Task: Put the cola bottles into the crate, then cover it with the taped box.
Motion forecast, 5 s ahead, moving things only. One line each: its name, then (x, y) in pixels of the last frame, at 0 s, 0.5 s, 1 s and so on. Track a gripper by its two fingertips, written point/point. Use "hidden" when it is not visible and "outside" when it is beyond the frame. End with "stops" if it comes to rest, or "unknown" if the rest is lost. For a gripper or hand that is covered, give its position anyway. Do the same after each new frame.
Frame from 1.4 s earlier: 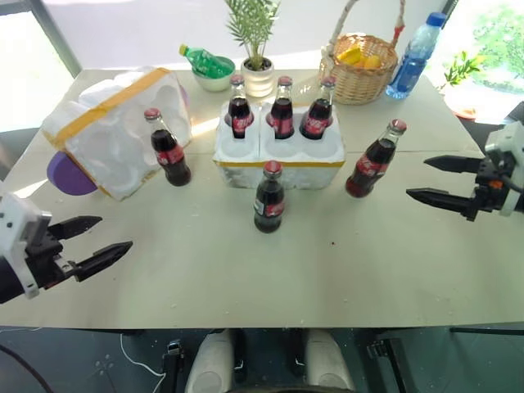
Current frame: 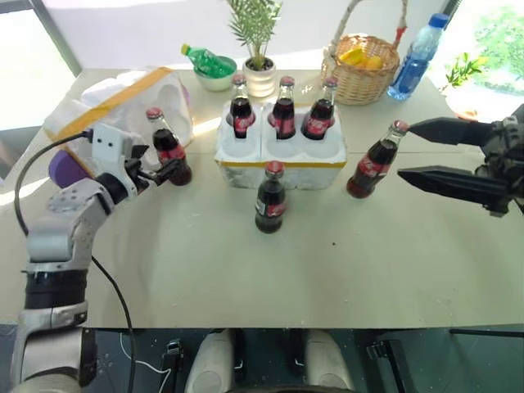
glass cola bottle: (169, 151) (170, 152) (187, 95) (211, 88) (237, 97) (244, 121) (239, 132) stops
glass cola bottle: (271, 200) (271, 200) (271, 200) (271, 200) (271, 200) (271, 200) (271, 200) (271, 200) (271, 200) (292, 110) (283, 126)
left gripper: (150, 147)/(181, 160) (168, 147)/(194, 159) (206, 100)/(226, 116) (232, 96)/(248, 112) (254, 105)/(266, 120) (259, 123)/(270, 136) (207, 104)/(217, 133) (195, 150)/(206, 187) (194, 173)/(208, 211) (192, 163)/(209, 199) (192, 157)/(211, 192)
right gripper: (408, 129)/(397, 172) (393, 123)/(380, 165) (394, 127)/(377, 165) (404, 134)/(381, 170) (416, 142)/(387, 176) (398, 147)/(371, 180) (354, 159)/(333, 191) (305, 182)/(286, 210) (269, 194)/(250, 214) (278, 116)/(264, 130) (273, 122)/(258, 137)

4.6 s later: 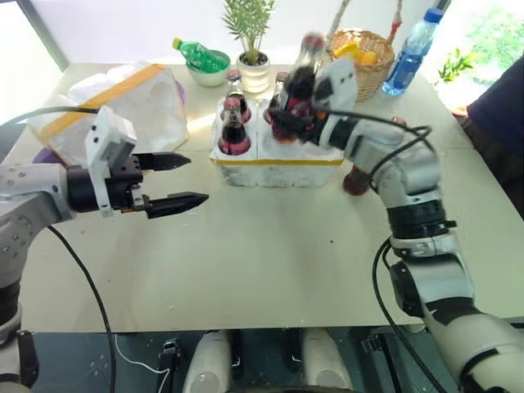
glass cola bottle: (296, 92) (279, 134) (287, 133) (282, 133) (282, 133) (282, 133) (282, 133) (282, 133) (282, 133) (282, 133) hidden
glass cola bottle: (373, 162) (373, 162) (373, 162) (373, 162) (373, 162) (350, 91) (316, 130) (321, 133) (321, 133) (321, 133) hidden
white foam box with yellow tape: (118, 131) (118, 131) (118, 131) (118, 131) (118, 131) (118, 131) (118, 131) (118, 131) (118, 131) (131, 129) (195, 119)
left gripper: (192, 160)/(209, 196) (192, 156)/(211, 191) (241, 155)/(254, 193) (258, 155)/(267, 194) (250, 150)/(262, 190) (245, 149)/(258, 186) (222, 147)/(238, 183) (82, 156)/(103, 191) (41, 146)/(63, 173) (79, 155)/(96, 173) (135, 133)/(145, 141)
right gripper: (280, 100)/(267, 113) (272, 128)/(256, 142) (362, 168)/(332, 188) (383, 165)/(357, 178) (373, 151)/(351, 161) (337, 91)/(315, 103) (315, 129)/(298, 143) (392, 79)/(362, 105) (370, 107)/(350, 138) (386, 112)/(363, 141) (402, 121)/(377, 146)

